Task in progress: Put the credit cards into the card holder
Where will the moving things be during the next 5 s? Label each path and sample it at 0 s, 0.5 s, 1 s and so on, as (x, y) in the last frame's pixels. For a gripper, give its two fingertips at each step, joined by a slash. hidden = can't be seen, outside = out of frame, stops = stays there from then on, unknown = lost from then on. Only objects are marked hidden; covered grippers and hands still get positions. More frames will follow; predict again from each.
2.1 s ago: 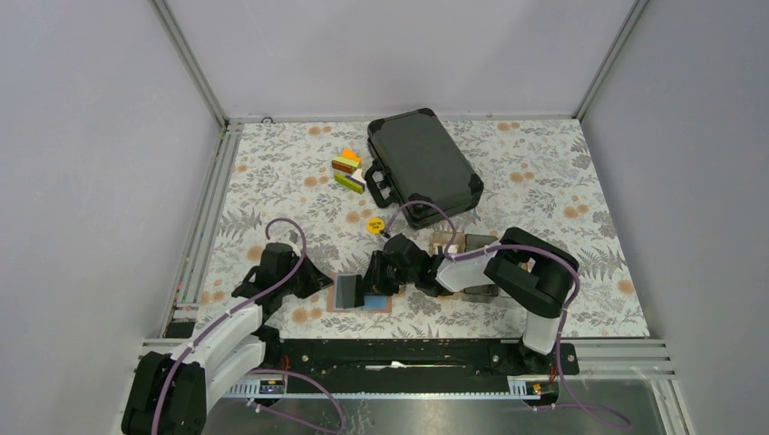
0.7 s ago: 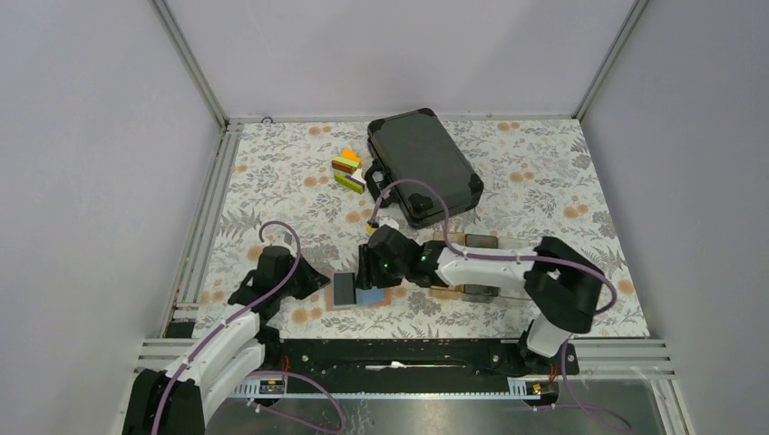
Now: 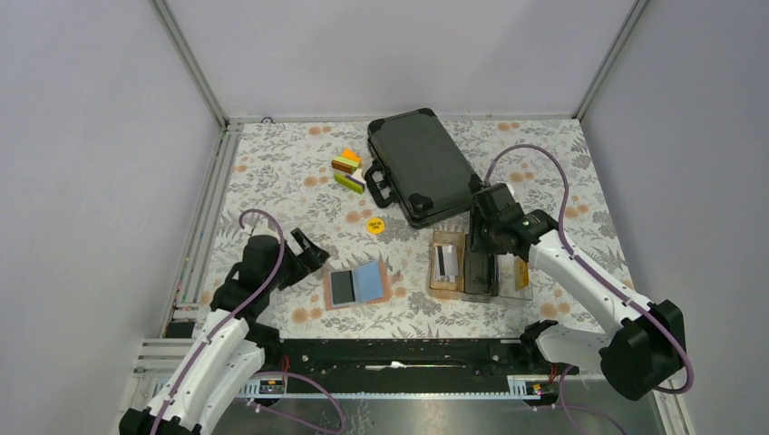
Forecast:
black credit card with chip: (494, 278) (494, 278) (494, 278) (494, 278) (494, 278) (494, 278) (494, 278) (494, 277) (488, 271) (443, 238) (402, 230)
robot's left gripper: (301, 269)/(326, 253) (284, 248)/(315, 236) (276, 249)/(308, 238) (275, 249)/(307, 237) (275, 249)/(307, 237) (275, 249)/(306, 237) (275, 249)/(306, 237) (274, 249)/(305, 237) (276, 248)/(307, 236) (330, 240)/(348, 237) (376, 239)/(382, 242)
robot's right gripper: (469, 246)/(483, 247) (484, 258)/(492, 259) (487, 260)/(495, 261) (489, 261)/(497, 262) (489, 262)/(496, 263) (490, 263)/(495, 264) (492, 264)/(493, 264) (492, 264)/(492, 264) (494, 253)/(494, 253) (456, 225)/(456, 225) (407, 226)/(407, 226)

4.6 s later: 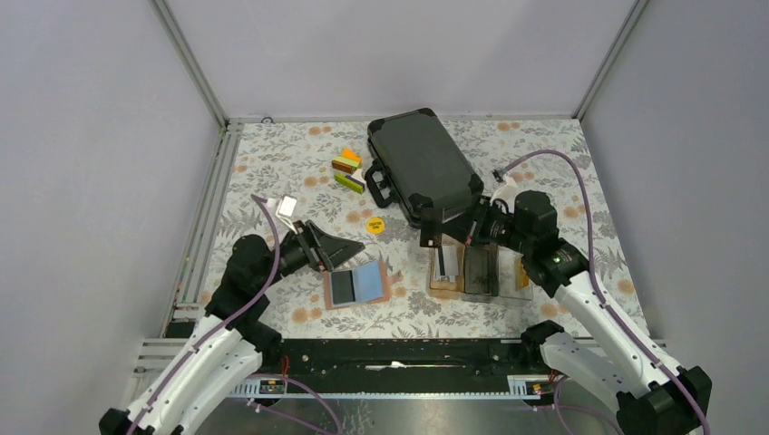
black credit card with chip: (430, 228) (393, 231) (374, 237) (351, 257) (340, 275) (341, 280) (343, 281) (345, 283) stops
robot's left gripper: (350, 241)/(363, 243) (379, 236)/(382, 239) (379, 238)/(379, 238) (346, 262)/(346, 262) (339, 274)/(339, 274) (338, 276)/(338, 276) (341, 278)/(342, 278) (345, 283)/(345, 283) (347, 282)/(347, 282) stops
robot's right gripper: (439, 227)/(439, 227) (401, 229)/(401, 229) (393, 237)/(394, 236) (388, 267)/(398, 266) (376, 291)/(389, 290) (372, 287)/(380, 286) (376, 285)/(381, 285) stops

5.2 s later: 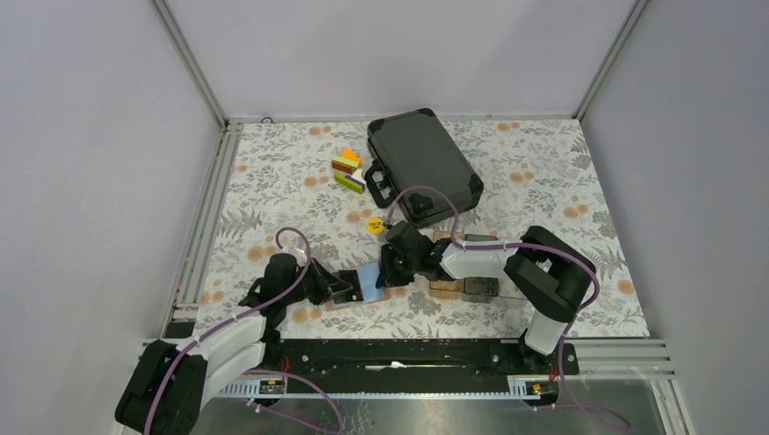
black credit card with chip: (348, 286) (350, 286) (352, 285) (354, 285) (355, 285) (360, 285) (368, 283) (371, 282) (367, 282) (363, 282) (361, 281)
robot's left gripper: (350, 285)/(351, 285) (350, 285)/(350, 285) (353, 286)/(353, 286) (353, 285)/(356, 283) (340, 283)/(356, 275) (352, 285)/(365, 279) (358, 286)/(372, 279) (353, 280)/(369, 273) (336, 281)/(355, 274) stops

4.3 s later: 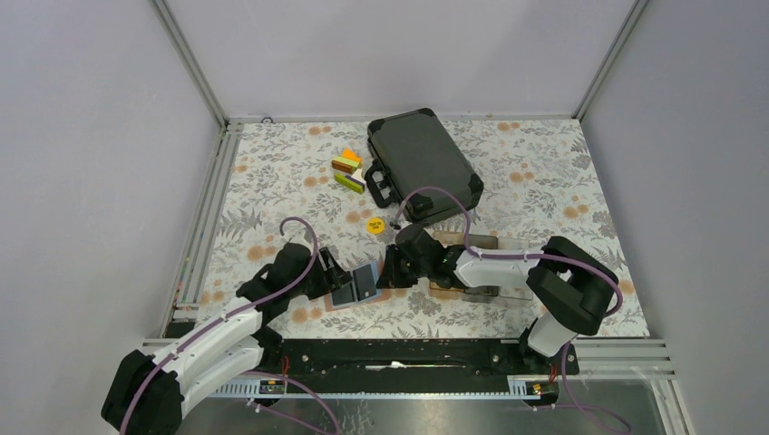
black credit card with chip: (364, 282) (362, 281) (359, 280) (357, 280) (356, 280) (354, 282) (353, 282) (351, 283) (349, 285) stops
robot's right gripper: (378, 285)/(378, 285) (367, 283)/(367, 283) (360, 282)/(360, 282) (359, 282)/(359, 282) (359, 284)/(359, 284) (356, 284)/(360, 284) (359, 289)/(370, 289) (355, 291)/(368, 289) (354, 294)/(369, 291) (357, 289)/(372, 287) (358, 287)/(372, 285)

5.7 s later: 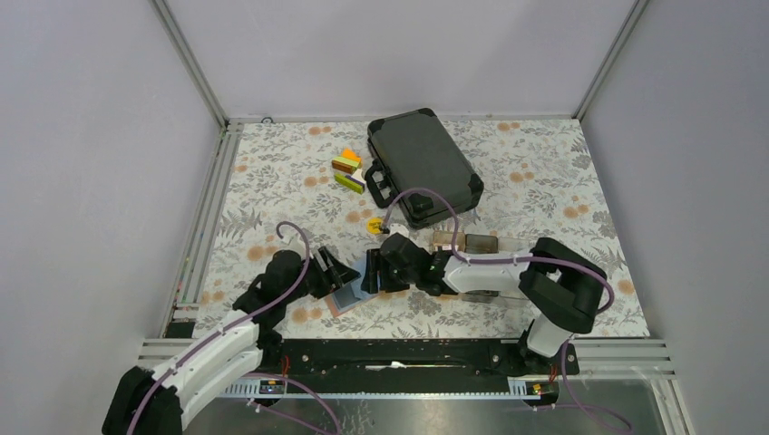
robot's left gripper: (345, 280)/(358, 273) (360, 271)/(371, 264) (371, 269)/(384, 262) (338, 244)/(359, 237) (304, 233)/(331, 228) (302, 239)/(331, 236) stops
robot's right gripper: (362, 286)/(381, 283) (397, 264)/(421, 261) (453, 247)/(483, 250) (488, 253)/(509, 259) (509, 250)/(528, 260) (520, 257)/(533, 265) (520, 260)/(530, 266) (519, 261)/(525, 265) (516, 262)/(524, 267) (514, 265)/(520, 269) (514, 269)/(516, 271)

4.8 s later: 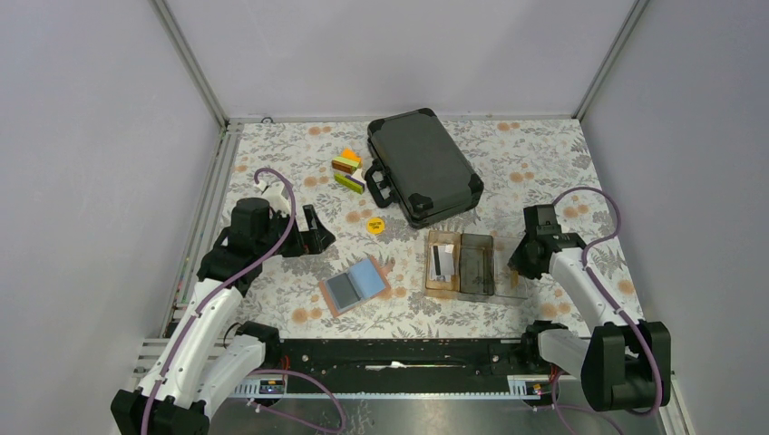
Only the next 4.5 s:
gold credit card: (515, 269) (514, 266) hidden hidden (388, 247) (363, 268) (359, 275) (359, 280) stops
robot's left gripper: (304, 238)/(333, 236) (304, 238)/(333, 236) (304, 238)/(334, 235) (310, 251)/(337, 243) (315, 288)/(336, 275) (319, 287)/(334, 277) (320, 286)/(333, 277) (320, 286)/(331, 279) stops
robot's right gripper: (513, 268)/(518, 271) (513, 270)/(513, 270) (515, 259)/(515, 259) (493, 214)/(493, 214) (386, 250)/(386, 250) (360, 272)/(360, 272) (361, 275)/(361, 275) (361, 279)/(361, 279) (362, 283)/(362, 283) (359, 286)/(359, 286)

